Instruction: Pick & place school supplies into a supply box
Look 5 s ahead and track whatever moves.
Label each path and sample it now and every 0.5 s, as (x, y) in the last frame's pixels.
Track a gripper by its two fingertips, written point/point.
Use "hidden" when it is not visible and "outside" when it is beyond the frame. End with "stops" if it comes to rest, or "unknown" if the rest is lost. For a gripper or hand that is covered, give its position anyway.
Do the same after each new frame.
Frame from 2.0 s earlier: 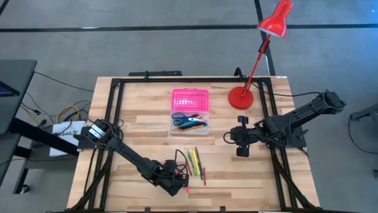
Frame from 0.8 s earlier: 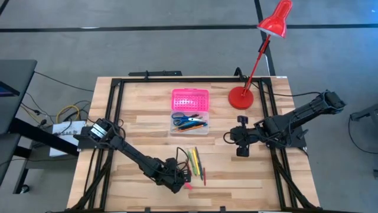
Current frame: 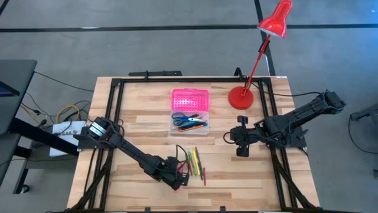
pink pen: (179, 178) (173, 178) (170, 177) (168, 176) (169, 176) (170, 172) (173, 168) (174, 163) hidden hidden hidden
robot's left gripper: (175, 180)/(175, 180) (166, 178)/(167, 179) (167, 174)/(168, 175) (167, 174)/(168, 176) (169, 173)/(171, 176) (167, 169)/(168, 170) (169, 164)/(170, 164) (170, 159)/(171, 160) (174, 151)/(175, 152) (181, 136)/(181, 136) (186, 120)/(186, 121)

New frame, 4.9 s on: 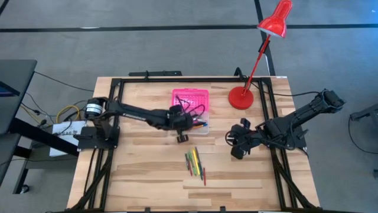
gray pen: (199, 160) (199, 160) (199, 160) (199, 160) (199, 160) (199, 160) (199, 160) (200, 160) (206, 161) (210, 162) (210, 162)
short red pencil: (204, 176) (204, 176) (204, 176) (204, 176) (204, 176) (204, 176) (204, 176) (205, 176) (210, 177) (215, 177) (218, 177)
robot's left gripper: (186, 124)/(187, 125) (185, 117)/(186, 121) (183, 123)/(184, 128) (169, 136)/(172, 141) (165, 153)/(168, 158) (162, 153)/(165, 158) (162, 151)/(165, 155) stops
robot's right gripper: (227, 140)/(228, 137) (223, 139)/(224, 136) (217, 146)/(218, 144) (208, 156)/(208, 153) (199, 154)/(198, 151) (194, 157)/(192, 154) (191, 153)/(190, 150) (193, 156)/(192, 154) (199, 150)/(199, 148) (203, 146)/(203, 144) (207, 162)/(205, 160)

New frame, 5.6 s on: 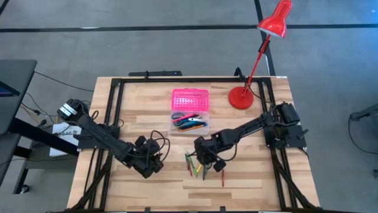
yellow pen: (203, 161) (204, 159) (204, 156) (202, 144) (196, 123) (192, 113) (190, 114) (190, 122) stops
robot's left gripper: (159, 149)/(162, 154) (159, 149)/(162, 154) (160, 147)/(163, 152) (160, 147)/(163, 151) (159, 143)/(163, 147) (160, 141)/(163, 146) (160, 141)/(163, 146) (160, 141)/(163, 146) (165, 148)/(169, 151) (179, 152)/(182, 155) (184, 159)/(188, 161)
robot's right gripper: (204, 161)/(202, 159) (205, 162)/(203, 159) (207, 156)/(205, 154) (204, 143)/(204, 142) (196, 123)/(196, 123) (194, 114)/(194, 113) (191, 115)/(191, 114) (191, 117)/(191, 114) (210, 126)/(210, 123) (213, 136)/(212, 133) (227, 133)/(227, 130)

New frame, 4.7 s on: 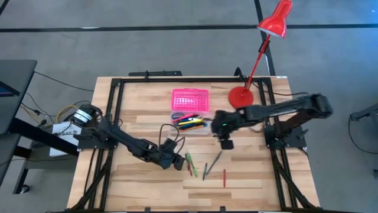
light green pen: (192, 164) (192, 164) (192, 164) (194, 166) (199, 168) stops
robot's left gripper: (182, 157)/(186, 159) (185, 157)/(189, 159) (183, 156)/(188, 158) (183, 155)/(188, 157) (183, 157)/(188, 159) (179, 158)/(183, 160) (178, 160)/(179, 160) (170, 161)/(170, 162) (170, 159)/(170, 160) (179, 149)/(179, 149) (189, 125)/(189, 125)
robot's right gripper: (213, 136)/(213, 133) (234, 134)/(234, 131) (243, 132)/(242, 129) (243, 131)/(243, 128) (244, 131)/(243, 128) (244, 131)/(243, 128) (243, 130)/(243, 127) (243, 130)/(243, 127) (242, 128)/(242, 125) (240, 130)/(240, 127) (235, 133)/(236, 130)

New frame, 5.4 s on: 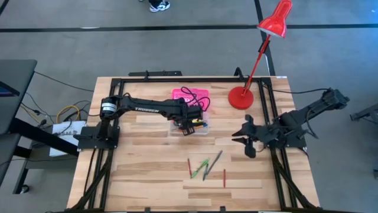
gray pen: (214, 163) (214, 163) (214, 163) (214, 163) (214, 163) (212, 163) (216, 159) (218, 149) (219, 133) (206, 122) (191, 122)
short dark green pencil: (205, 172) (205, 172) (205, 172) (205, 172) (205, 172) (203, 171) (200, 168) stops
robot's left gripper: (187, 117)/(188, 120) (186, 121)/(188, 126) (187, 129)/(189, 134) (183, 136)/(186, 141) (181, 137)/(185, 141) (180, 137)/(184, 142) (177, 138)/(181, 142) (175, 139)/(179, 143) (175, 138)/(179, 142) (168, 134)/(173, 138) (161, 138)/(166, 141)
robot's right gripper: (232, 139)/(232, 136) (224, 153)/(223, 150) (221, 158)/(219, 155) (221, 158)/(219, 155) (220, 157)/(218, 154) (220, 157)/(218, 155) (221, 153)/(221, 153) (232, 145)/(232, 145) (231, 135)/(231, 134) (213, 123)/(213, 122) (201, 125)/(201, 124)

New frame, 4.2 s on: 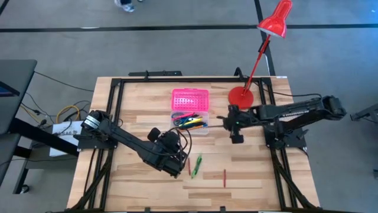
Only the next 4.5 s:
gray pen: (220, 126) (198, 121) (189, 122) stops
robot's left gripper: (173, 136)/(177, 140) (165, 136)/(170, 139) (158, 139)/(164, 142) (157, 141)/(162, 143) (174, 157)/(179, 160) (177, 155)/(185, 157) (184, 156)/(192, 159) (184, 162)/(193, 165) (181, 162)/(190, 165) (177, 158)/(185, 162)
robot's right gripper: (225, 126)/(225, 126) (205, 122)/(205, 122) (200, 127)/(200, 126) (198, 127)/(198, 124) (198, 132)/(197, 127) (210, 139)/(208, 134) (227, 132)/(227, 126) (239, 141)/(239, 136) (241, 147)/(241, 142) (239, 145)/(240, 140)

